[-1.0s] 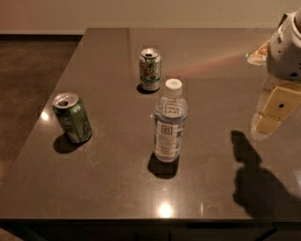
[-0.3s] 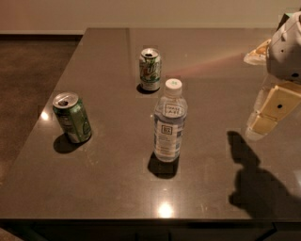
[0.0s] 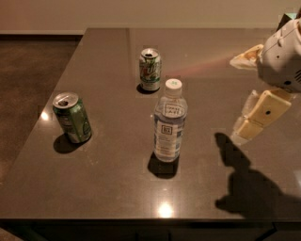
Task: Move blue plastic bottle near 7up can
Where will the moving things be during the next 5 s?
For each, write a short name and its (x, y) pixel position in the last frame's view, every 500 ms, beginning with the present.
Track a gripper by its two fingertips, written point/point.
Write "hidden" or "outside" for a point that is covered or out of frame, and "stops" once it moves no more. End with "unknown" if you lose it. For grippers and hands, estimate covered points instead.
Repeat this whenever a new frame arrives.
clear plastic water bottle: (170, 123) (170, 123) (170, 123) (170, 123) (168, 124) (169, 113) (170, 92) (173, 74) (173, 62) (170, 64) (168, 67)
robot gripper: (236, 140)/(231, 63) (209, 145)/(207, 69) (187, 148)/(188, 75) (171, 147)/(176, 84) (159, 131)/(166, 100) (158, 117)/(167, 90) (159, 95)/(168, 70) (162, 73)/(172, 51) (163, 58)/(172, 40) (160, 61)/(170, 43) (158, 63)/(168, 46)

